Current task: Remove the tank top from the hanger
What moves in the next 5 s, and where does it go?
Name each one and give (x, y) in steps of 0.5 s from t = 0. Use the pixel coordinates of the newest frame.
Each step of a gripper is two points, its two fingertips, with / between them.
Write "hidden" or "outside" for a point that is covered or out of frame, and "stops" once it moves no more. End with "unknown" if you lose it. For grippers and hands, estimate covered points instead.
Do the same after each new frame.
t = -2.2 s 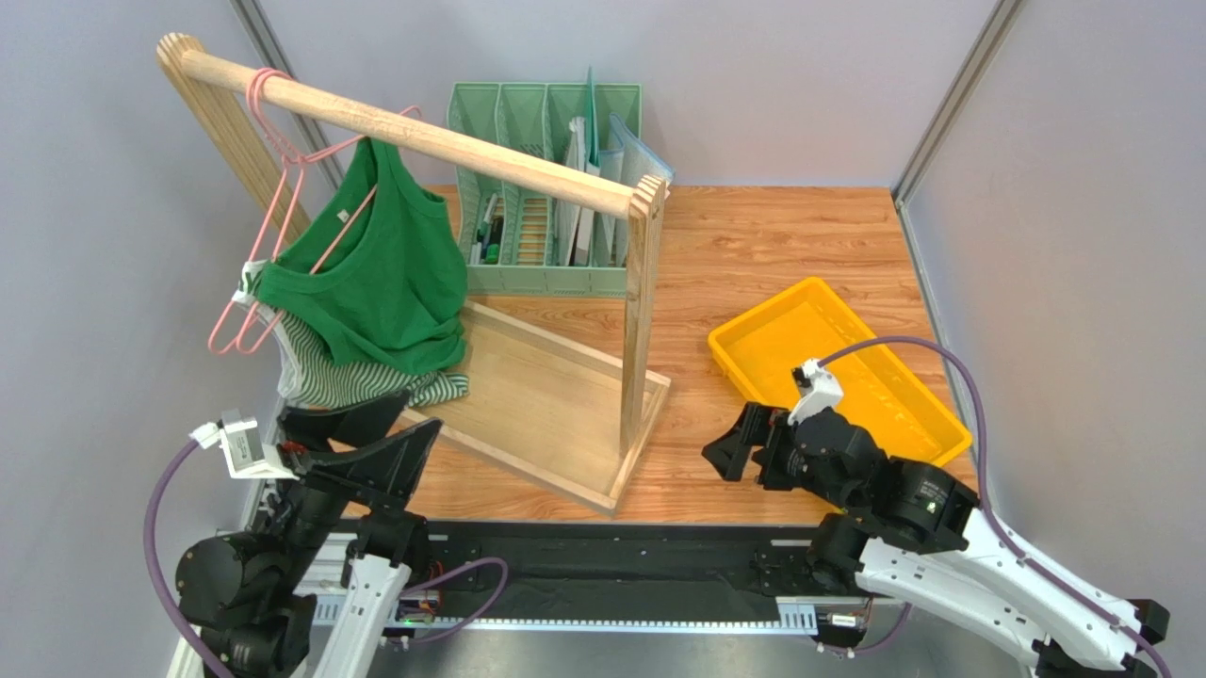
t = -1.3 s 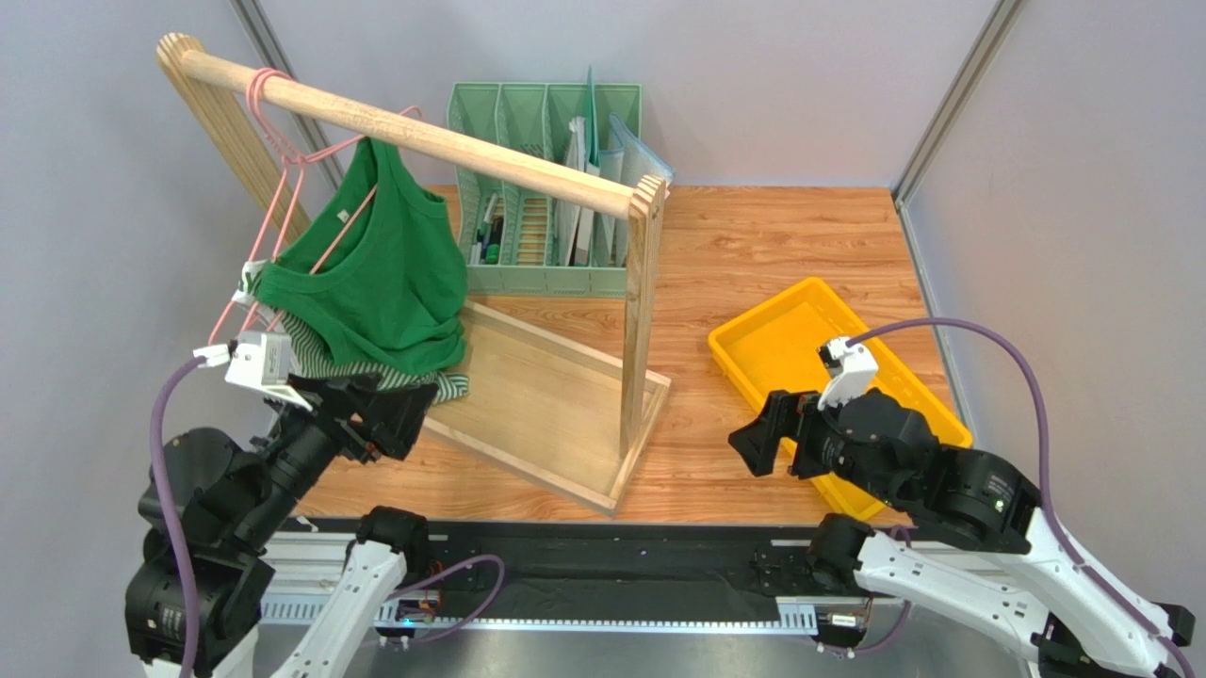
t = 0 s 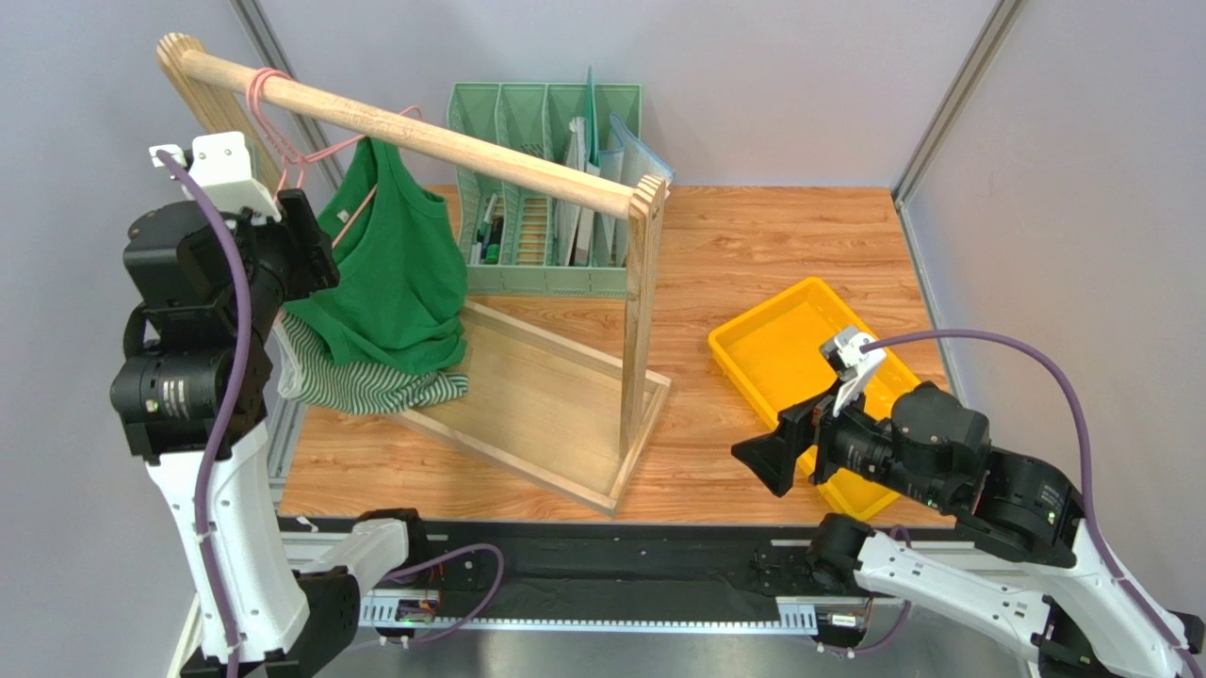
green tank top: (377, 273) (377, 273) (379, 273) (384, 273) (387, 273) (382, 271) (376, 269) (387, 290) (427, 338) (448, 381) (440, 394)
pink wire hanger: (311, 207) (311, 207) (312, 207) (316, 208) (319, 211) (312, 208) (305, 207) (328, 247) (376, 320) (395, 370) (391, 391)
robot's left gripper: (278, 246)/(326, 239) (272, 242)/(322, 236) (266, 230)/(317, 224) (301, 226)/(326, 224) (325, 224)/(325, 224) (313, 217)/(313, 217) (308, 216)/(308, 216) (333, 262)/(333, 262) (382, 333)/(382, 333) (402, 376)/(402, 376) (394, 408)/(394, 408)
robot's right gripper: (733, 447)/(777, 414) (738, 449)/(780, 415) (734, 450)/(775, 416) (734, 451)/(775, 416) (733, 451)/(774, 417) (732, 451)/(773, 418) (732, 451)/(773, 418) (732, 451)/(773, 418) (718, 474)/(746, 425) (643, 513)/(654, 438) (480, 448)/(525, 382)

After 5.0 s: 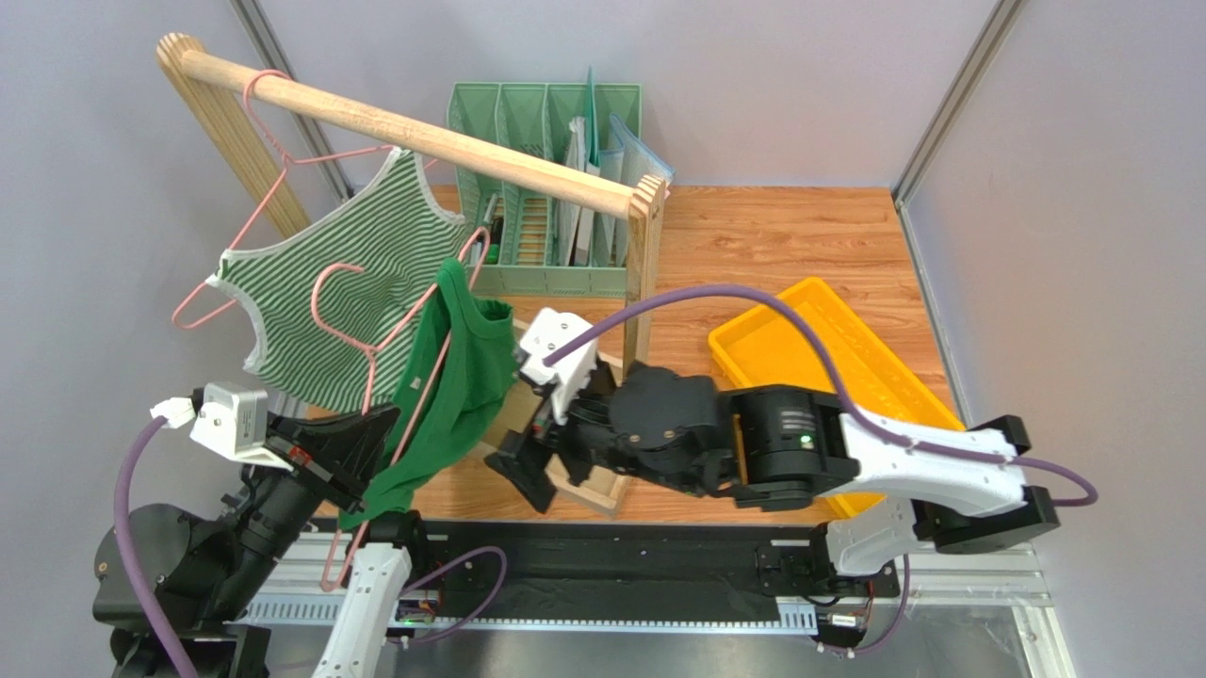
green tank top: (441, 392) (422, 429) (418, 437) (418, 434) (422, 425) (431, 412) (441, 408) (445, 425) (454, 452) (510, 454) (628, 411)
pink wire hanger: (392, 390) (371, 420) (363, 433) (361, 434) (360, 431) (361, 433) (355, 426) (336, 401) (317, 361) (277, 329) (287, 324)
robot's left gripper: (395, 405)/(395, 405) (372, 438)/(372, 438) (365, 451)/(365, 451) (362, 452)/(362, 452) (358, 453)/(358, 453) (355, 462)/(355, 462) (350, 460)/(350, 460) (345, 460)/(345, 460) (341, 422)/(341, 422) (317, 383)/(317, 383) (325, 378)/(325, 378)
robot's right gripper: (489, 453)/(532, 386) (425, 376)/(473, 327) (430, 340)/(463, 311) (438, 328)/(448, 319) (463, 303)/(463, 303) (491, 270)/(491, 270) (512, 255)/(512, 255) (509, 285)/(509, 285) (492, 370)/(492, 370) (526, 388)/(526, 388) (704, 306)/(704, 306)

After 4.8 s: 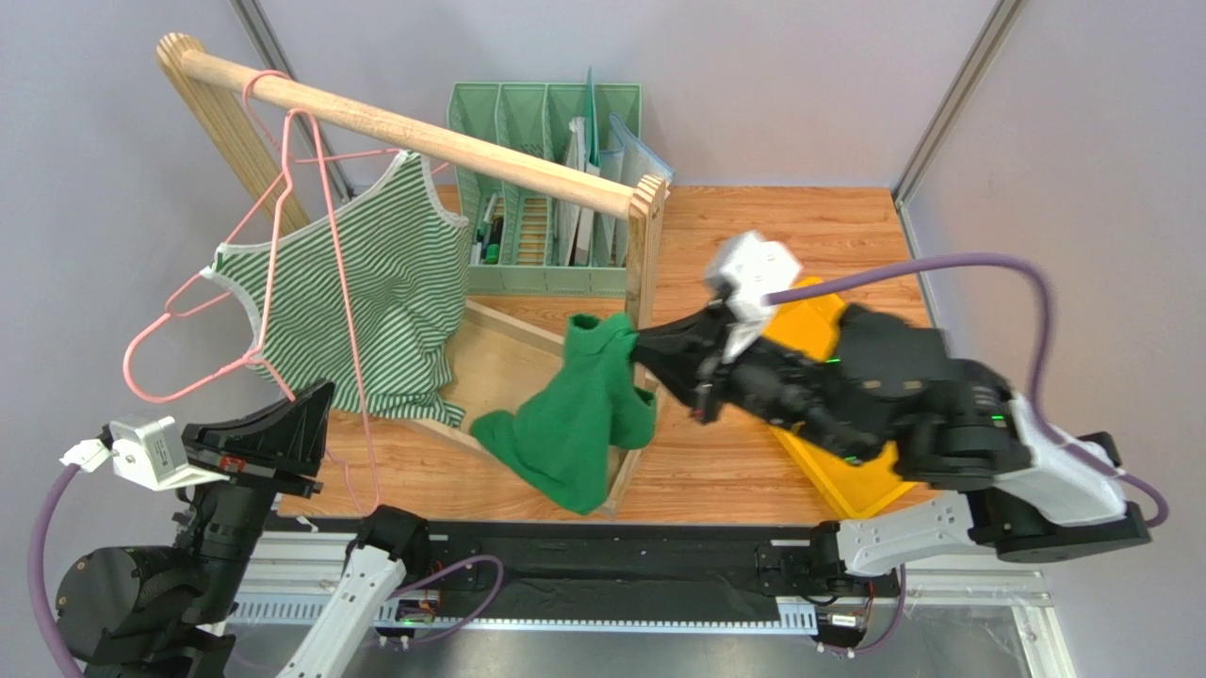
green tank top: (575, 414) (741, 403) (735, 349) (792, 282) (857, 259) (867, 270) (844, 302) (819, 353) (816, 367) stops
pink wire hanger: (286, 324) (288, 324) (307, 322) (314, 327) (322, 333) (327, 349) (332, 370) (341, 383) (358, 394) (371, 395) (392, 401)
robot's left gripper: (327, 378)/(327, 378) (328, 376)/(328, 376) (340, 376)/(340, 376) (345, 381)/(345, 381) (350, 389)/(350, 389) (353, 398)/(353, 398) (355, 419)/(355, 419) (359, 429)/(359, 429) (375, 432)/(375, 432) (384, 433)/(384, 433) (401, 439)/(401, 439)
robot's right gripper: (627, 337)/(627, 337) (754, 264)/(754, 264) (801, 191)/(801, 191) (880, 99)/(880, 99) (969, 79)/(969, 79) (1015, 69)/(1015, 69) (941, 192)/(941, 192) (860, 300)/(860, 300) (816, 343)/(827, 348) (763, 347)/(814, 356) (702, 446)/(751, 433)

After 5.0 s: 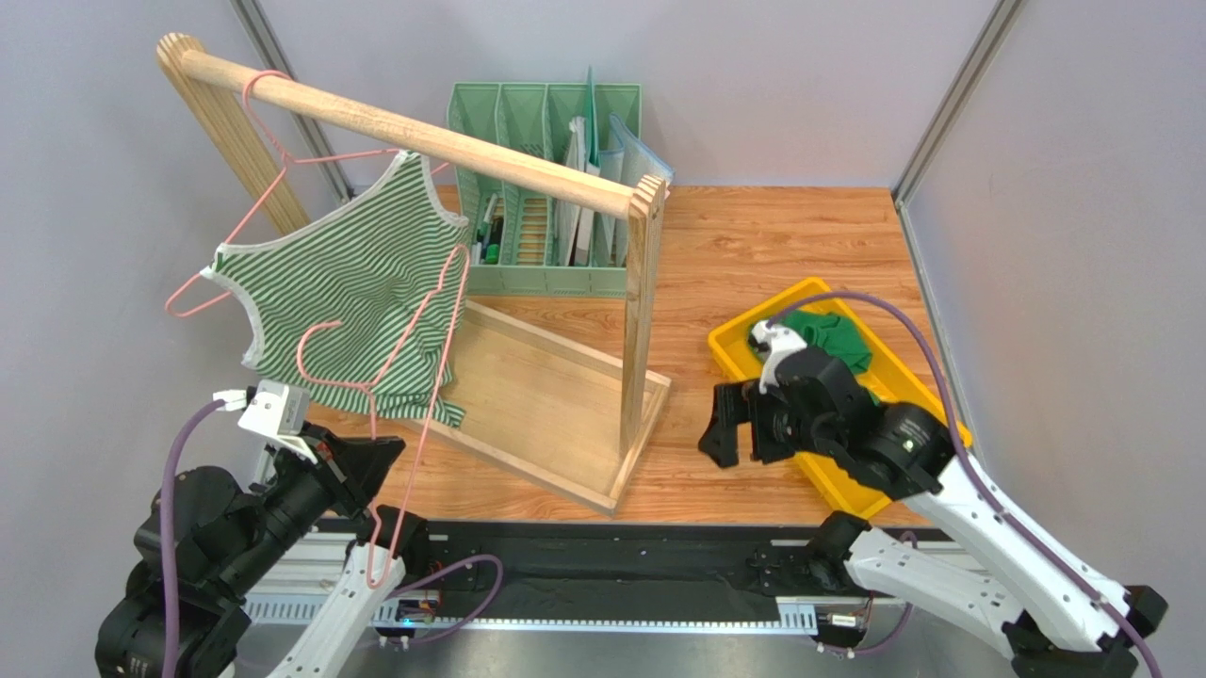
pink wire hanger: (392, 401) (389, 400) (375, 398) (365, 400) (361, 401) (373, 401) (415, 388) (502, 328) (560, 295) (588, 297) (600, 301)
robot's left gripper: (401, 439)/(401, 439) (404, 434)/(404, 434) (392, 429)/(392, 429) (388, 432)/(388, 432) (386, 432)/(386, 432) (382, 431)/(395, 431) (343, 443)/(386, 451) (305, 456)/(349, 460) (305, 456)/(349, 460) (310, 454)/(354, 457) (319, 452)/(361, 454)
robot's right gripper: (702, 446)/(751, 433) (550, 560)/(583, 496) (370, 564)/(422, 511) (363, 571)/(396, 543) (372, 554)/(380, 548) (376, 554)/(376, 554) (385, 540)/(385, 540) (428, 448)/(428, 448) (468, 406)/(468, 406) (494, 414)/(494, 414) (504, 419)/(507, 420)

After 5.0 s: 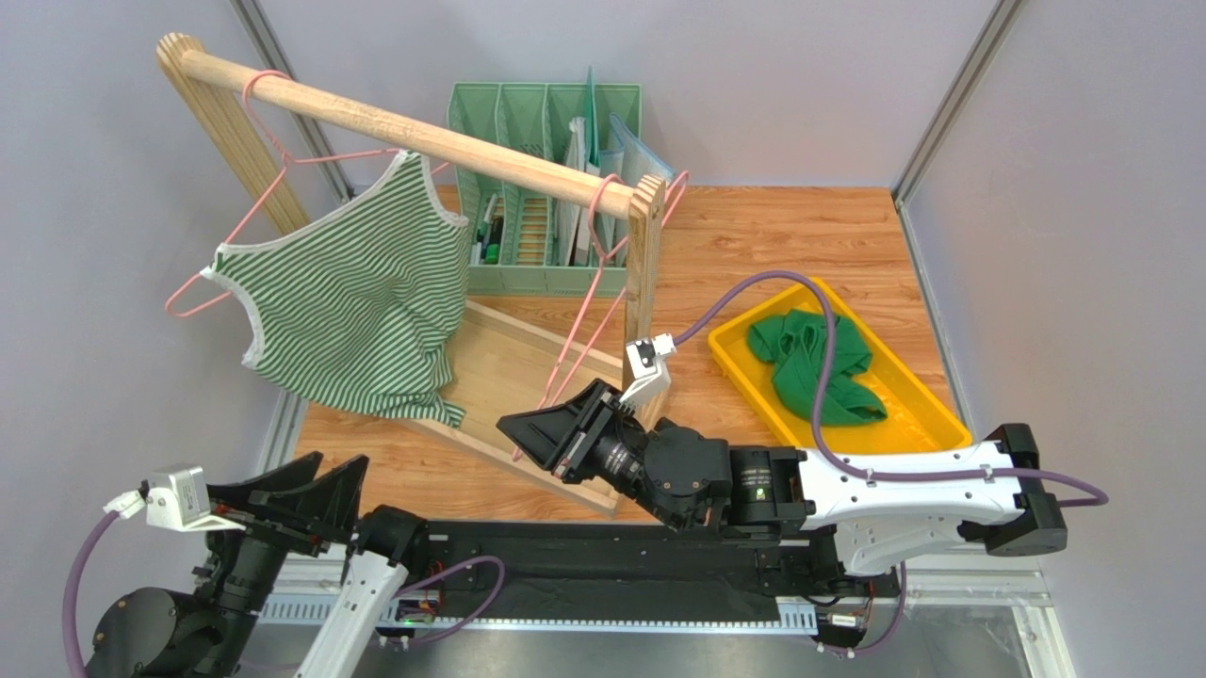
green and white striped tank top: (350, 298) (350, 298) (350, 298) (350, 298) (350, 298) (350, 298) (350, 298) (352, 298) (357, 297) (372, 283) (381, 283)
robot's left gripper: (319, 452)/(361, 454) (321, 451)/(364, 453) (324, 450)/(367, 451) (329, 447)/(373, 449) (358, 401)/(407, 403) (276, 268)/(352, 259) (208, 214)/(291, 201) (225, 216)/(299, 211) (230, 215)/(282, 210) (283, 222)/(292, 221) (307, 228)/(311, 228)
robot's right gripper: (503, 420)/(508, 421) (494, 422)/(535, 427) (524, 431)/(574, 414) (574, 423)/(620, 394) (653, 485)/(670, 430) (686, 515)/(693, 452) (739, 525)/(738, 458) (780, 527)/(772, 457) (779, 529)/(772, 459) (778, 528)/(772, 458) (769, 528)/(764, 458)

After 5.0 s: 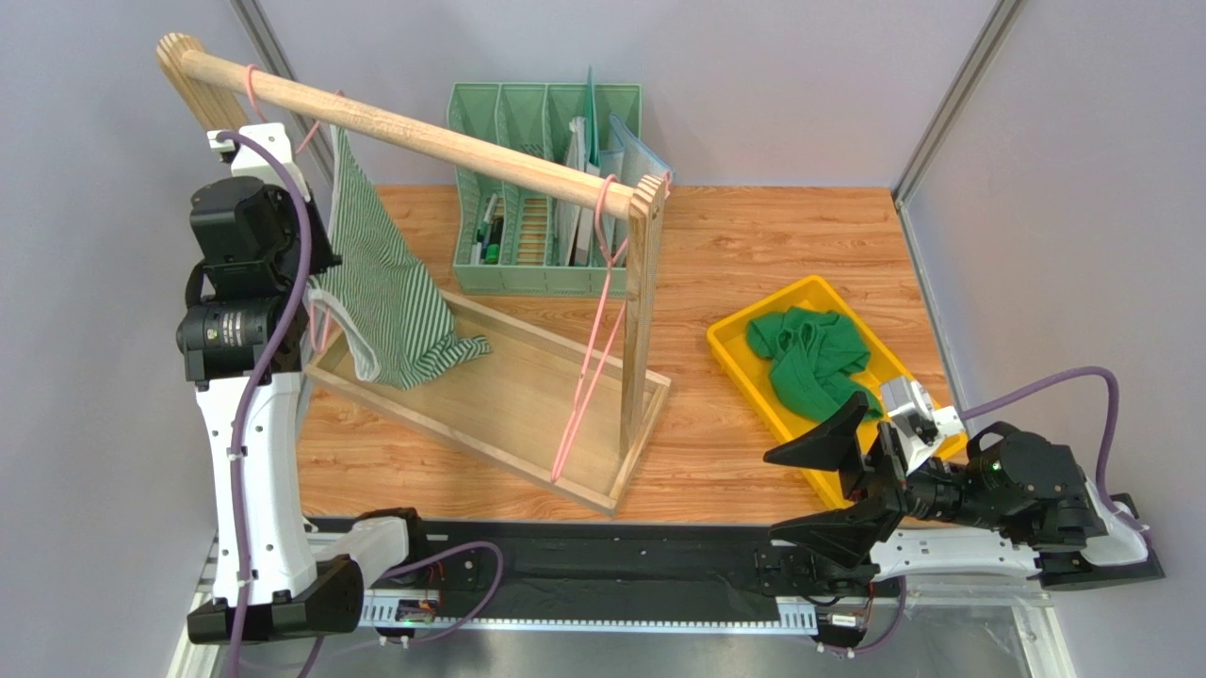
green and white striped tank top: (381, 283) (381, 283) (380, 285) (375, 299) (387, 335) (425, 378) (452, 395) (467, 393) (475, 386) stops
pink wire hanger: (309, 209) (305, 206) (300, 207) (295, 226) (318, 284) (398, 345) (456, 359) (478, 345) (488, 333) stops
robot's left gripper: (309, 229)/(312, 229) (303, 211)/(303, 211) (298, 209)/(298, 209) (273, 213)/(273, 213) (304, 297)/(304, 297) (384, 358)/(384, 358) (450, 368)/(450, 368) (466, 347)/(466, 347) (476, 332)/(476, 332) stops
robot's right gripper: (769, 528)/(764, 458) (767, 527)/(764, 458) (767, 525)/(764, 456) (766, 522)/(764, 454) (744, 524)/(747, 457) (706, 528)/(716, 461) (673, 479)/(708, 431) (708, 354)/(756, 358) (638, 326)/(665, 325) (575, 303)/(596, 296) (558, 291)/(572, 285)

